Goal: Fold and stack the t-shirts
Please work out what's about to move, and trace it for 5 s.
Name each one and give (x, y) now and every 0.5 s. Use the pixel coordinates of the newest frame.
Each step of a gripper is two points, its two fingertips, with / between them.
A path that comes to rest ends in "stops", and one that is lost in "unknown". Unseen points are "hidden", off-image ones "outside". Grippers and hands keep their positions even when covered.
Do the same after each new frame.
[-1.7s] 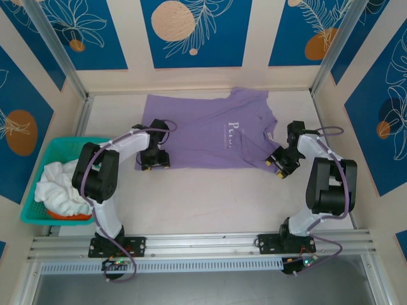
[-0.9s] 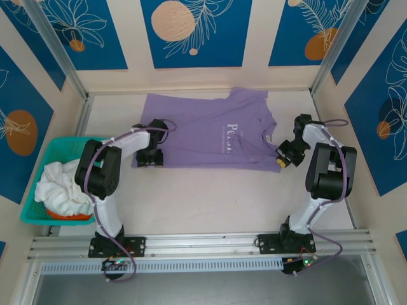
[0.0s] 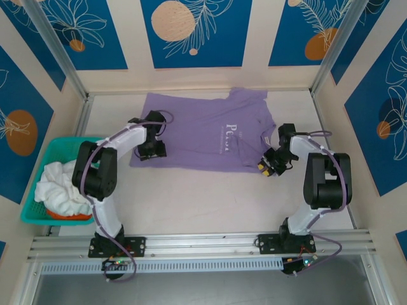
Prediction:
purple t-shirt: (209, 133) (203, 141) (200, 146) stops
robot's left gripper: (149, 159)/(160, 157) (146, 169)/(158, 168) (135, 189)/(151, 186) (154, 172)/(168, 170) (154, 186)/(167, 186) (151, 187)/(165, 187) (150, 186)/(163, 186) (148, 185)/(162, 186) (146, 181)/(163, 182) (139, 173)/(155, 173) (136, 185)/(151, 184)
robot's right gripper: (261, 169)/(263, 172) (264, 175)/(268, 179) (272, 183)/(278, 192) (250, 173)/(257, 178) (241, 176)/(248, 178) (243, 177)/(246, 177) (245, 173)/(246, 173) (253, 155)/(253, 155) (260, 145)/(268, 150) (245, 171)/(253, 176) (247, 180)/(255, 186)

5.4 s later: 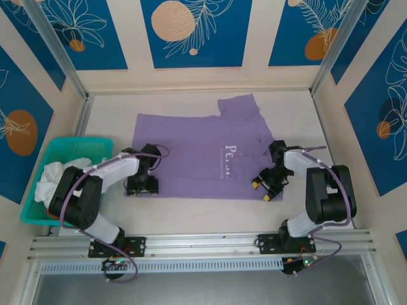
robot's left gripper: (137, 194)/(152, 193) (135, 183)/(154, 179) (134, 120)/(152, 112) (136, 121)/(150, 114) (136, 123)/(147, 116) (134, 124)/(145, 117) (135, 122)/(145, 116) (136, 121)/(143, 117) (139, 119)/(142, 117) (144, 113)/(144, 113) (146, 112)/(146, 112)
robot's right gripper: (256, 188)/(264, 197) (259, 179)/(270, 192) (239, 157)/(255, 165) (256, 100)/(269, 108) (255, 93)/(264, 99) (251, 96)/(259, 101) (251, 99)/(256, 102) (253, 102)/(253, 103) (252, 102)/(252, 102) (253, 101)/(253, 101) (255, 94)/(255, 94)

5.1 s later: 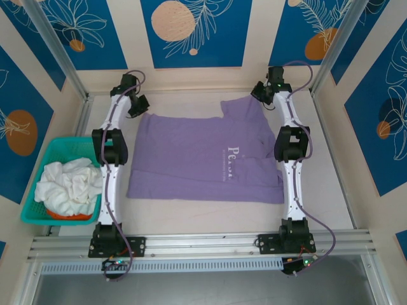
purple t-shirt: (208, 156) (208, 156) (208, 159) (208, 164) (207, 167) stops
robot's left gripper: (146, 111)/(146, 111) (144, 109)/(144, 109) (138, 121)/(138, 121) (136, 137)/(136, 137) (132, 141)/(132, 141) (131, 137)/(131, 137) (118, 151)/(126, 146) (145, 132)/(154, 129) (149, 139)/(156, 137) (139, 135)/(148, 133) (164, 121)/(176, 118)
robot's right gripper: (255, 94)/(255, 94) (256, 93)/(257, 93) (262, 102)/(263, 102) (266, 124)/(266, 124) (269, 131)/(270, 131) (272, 132)/(272, 132) (273, 150)/(279, 155) (272, 149)/(277, 154) (263, 135)/(266, 137) (271, 134)/(275, 139) (256, 132)/(262, 136)

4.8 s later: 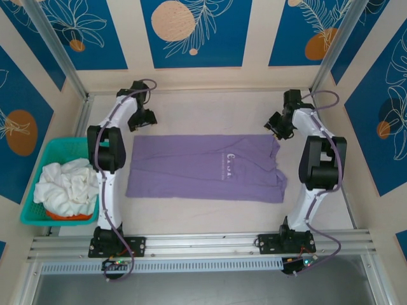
robot's left gripper: (139, 130)/(152, 125) (193, 133)/(204, 132) (191, 139)/(204, 138) (191, 139)/(204, 138) (191, 139)/(204, 138) (190, 138)/(203, 138) (190, 138)/(203, 138) (186, 136)/(202, 136) (163, 131)/(177, 130) (148, 141)/(161, 139) (145, 135)/(163, 133)
robot's right gripper: (268, 129)/(274, 134) (248, 133)/(254, 137) (243, 133)/(248, 135) (245, 138)/(249, 140) (246, 138)/(246, 138) (242, 148)/(242, 148) (231, 174)/(236, 175) (248, 145)/(255, 149) (254, 136)/(257, 138) (265, 137)/(268, 140) (272, 134)/(275, 140)

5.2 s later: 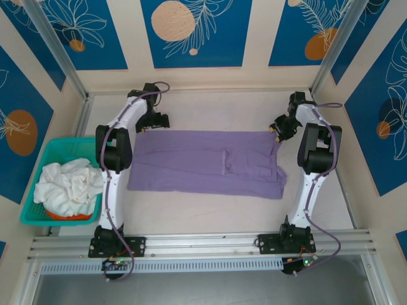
purple t-shirt: (206, 163) (206, 163) (207, 152) (206, 148) (206, 144) (207, 148) (209, 154) (212, 159) (211, 159) (208, 160) (203, 162)
robot's left gripper: (145, 132)/(164, 128) (152, 135)/(173, 133) (145, 167)/(167, 166) (150, 170)/(172, 172) (164, 179)/(180, 184) (179, 191)/(196, 198) (225, 195)/(249, 201) (164, 171)/(187, 171) (151, 179)/(171, 176) (153, 187)/(172, 183) (159, 204)/(178, 197)
robot's right gripper: (272, 132)/(276, 138) (256, 138)/(261, 143) (253, 124)/(257, 129) (229, 98)/(234, 106) (253, 89)/(261, 99) (270, 152)/(279, 162) (277, 165)/(288, 177) (272, 153)/(277, 160) (262, 122)/(267, 128) (247, 116)/(253, 122) (224, 111)/(231, 116)

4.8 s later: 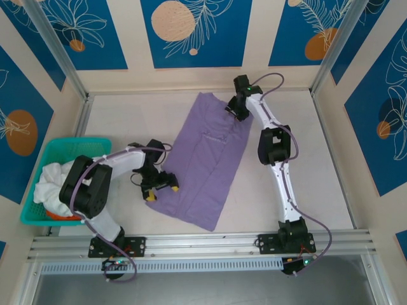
purple t-shirt: (202, 162) (204, 163) (206, 163) (208, 164) (208, 164) (208, 164) (208, 164) (208, 163) (209, 157) (211, 145) (211, 140)
robot's left gripper: (156, 199)/(175, 192) (167, 212)/(188, 207) (174, 196)/(196, 192) (151, 209)/(168, 203) (157, 214)/(167, 209) (156, 215)/(164, 212) (158, 218)/(165, 215) (163, 218)/(165, 217) (168, 201)/(168, 201) (177, 158)/(177, 158) (178, 137)/(178, 137)
robot's right gripper: (229, 112)/(236, 117) (224, 107)/(232, 112) (238, 100)/(248, 107) (231, 191)/(242, 197) (234, 223)/(243, 227) (229, 223)/(235, 227) (231, 225)/(232, 225) (232, 223)/(232, 223) (234, 214)/(234, 214) (244, 170)/(244, 170) (244, 145)/(244, 145)

